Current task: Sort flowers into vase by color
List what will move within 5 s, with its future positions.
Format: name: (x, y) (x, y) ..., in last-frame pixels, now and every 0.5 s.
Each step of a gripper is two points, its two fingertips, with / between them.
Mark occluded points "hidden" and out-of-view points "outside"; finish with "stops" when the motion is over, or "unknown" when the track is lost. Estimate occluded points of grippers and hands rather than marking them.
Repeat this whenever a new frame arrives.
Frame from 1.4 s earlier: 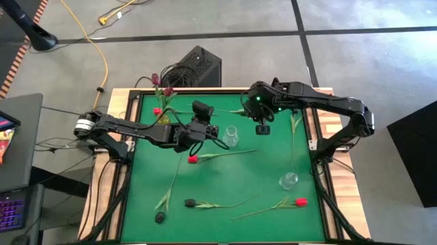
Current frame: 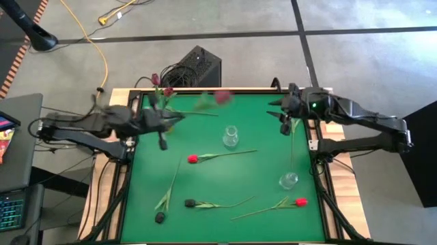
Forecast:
purple tulip: (199, 107) (183, 100) (167, 93) (151, 86) (154, 86) (158, 86) (161, 87) (163, 91) (166, 94) stops
robot's left gripper: (184, 116)/(184, 116) (158, 105)/(158, 105) (156, 104)/(156, 104) (158, 103)/(158, 103) (159, 103)/(159, 103) (159, 102)/(159, 102) (162, 103)/(162, 103) (162, 103)/(162, 104) (162, 103)/(164, 105) (165, 104)/(167, 106) (162, 101)/(164, 103)
robot's right gripper: (266, 112)/(268, 105) (257, 116)/(259, 109) (252, 115)/(253, 107) stops

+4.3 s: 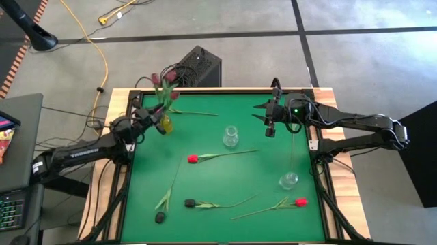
robot's left gripper: (165, 104)/(167, 106) (164, 102)/(166, 104) (159, 103)/(161, 105) (167, 126)/(168, 128) (167, 150)/(167, 152) (172, 171)/(171, 172) (167, 183)/(167, 184) (165, 187)/(164, 188) (166, 187)/(166, 189) (166, 188)/(166, 189) (171, 187)/(170, 188)
robot's right gripper: (252, 115)/(253, 107) (252, 115)/(253, 107) (252, 115)/(253, 107) (250, 130)/(250, 122) (246, 159)/(244, 152) (238, 172)/(236, 165) (227, 198)/(226, 191) (222, 212)/(222, 206) (223, 208)/(224, 203) (224, 208)/(224, 205) (223, 199)/(223, 199)

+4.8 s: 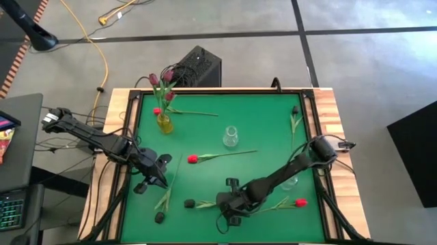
black tulip: (217, 203) (218, 184) (221, 171) (223, 163) (222, 164) (220, 161) (216, 156) (212, 151) (208, 148) (207, 146) (206, 143)
robot's left gripper: (167, 188)/(166, 189) (181, 183)/(180, 184) (204, 168)/(204, 172) (226, 162)/(224, 175) (229, 164)/(227, 175) (228, 164)/(228, 164) (228, 162)/(228, 162) (220, 156)/(220, 156) (221, 152)/(221, 152) (221, 156)/(221, 156) (220, 150)/(220, 150)
robot's right gripper: (223, 204)/(223, 204) (224, 184)/(224, 184) (221, 167)/(221, 167) (220, 163)/(220, 163) (221, 166)/(221, 166) (220, 164)/(220, 164) (223, 166)/(222, 156) (224, 165)/(224, 152) (228, 168)/(227, 154) (226, 164)/(226, 151) (226, 160)/(226, 156)

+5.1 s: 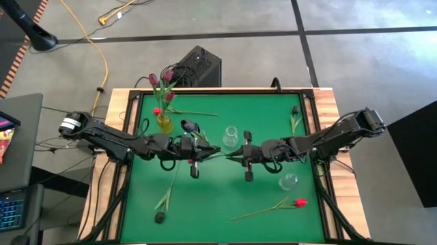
black tulip: (206, 142) (203, 139) (204, 138) (203, 137) (211, 127) (218, 120) (222, 118) (224, 119) (227, 126) (224, 132) (222, 135)
robot's left gripper: (220, 148)/(220, 148) (218, 141)/(218, 141) (217, 137)/(217, 137) (217, 138)/(217, 138) (222, 128)/(222, 128) (227, 125)/(227, 125) (226, 123)/(226, 123) (226, 125)/(226, 125) (225, 124)/(226, 129) (217, 124)/(219, 132) (204, 126)/(206, 134)
robot's right gripper: (226, 159)/(226, 157) (225, 156)/(225, 154) (225, 157)/(225, 155) (228, 162)/(228, 155) (245, 154)/(246, 144) (250, 146)/(252, 137) (250, 147)/(252, 137) (250, 147)/(252, 138) (250, 147)/(252, 138) (253, 140)/(255, 132) (274, 126)/(280, 121)

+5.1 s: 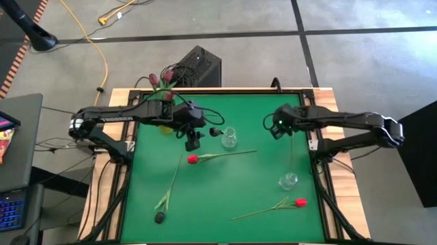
black tulip: (294, 133) (294, 133) (294, 133) (290, 132) (276, 120) (253, 100) (246, 98) (236, 102) (234, 109) (238, 118) (241, 125)
robot's left gripper: (202, 128)/(203, 136) (198, 143)/(198, 152) (188, 149)/(188, 158) (184, 150)/(184, 158) (184, 149)/(184, 158) (193, 150)/(193, 158) stops
robot's right gripper: (279, 125)/(286, 121) (291, 132)/(298, 129) (292, 133)/(298, 131) (290, 136)/(292, 135) (271, 118)/(271, 118) (252, 106)/(252, 106) (242, 105)/(242, 105) (234, 108)/(234, 108) (231, 114)/(231, 112) (236, 124)/(237, 117) (248, 133)/(249, 126)

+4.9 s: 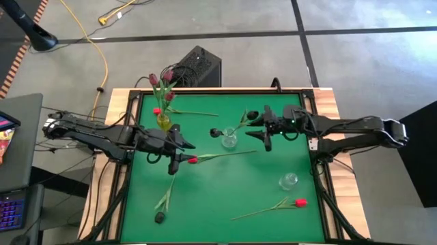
black tulip: (169, 193) (169, 193) (169, 193) (169, 193) (169, 193) (169, 193) (170, 193) (173, 189) (175, 182) (174, 190) (177, 191)
red tulip: (218, 156) (218, 156) (218, 156) (218, 156) (218, 156) (218, 156) (218, 156) (225, 156) (236, 157) stops
robot's left gripper: (195, 148)/(195, 157) (189, 151)/(189, 158) (170, 163)/(174, 169) (171, 179)/(176, 183) (169, 174)/(175, 178) (167, 181)/(173, 184) (170, 181)/(175, 185) (179, 185)/(179, 186) (183, 173)/(183, 173) (175, 189)/(175, 189) (187, 185)/(187, 185)
robot's right gripper: (245, 133)/(246, 125) (254, 139)/(255, 132) (257, 158)/(256, 150) (260, 166)/(258, 158) (264, 168)/(262, 160) (266, 169)/(263, 161) (265, 168)/(262, 160) (264, 168)/(261, 160) (262, 168)/(259, 159) (257, 182)/(252, 172) (242, 184)/(240, 174)

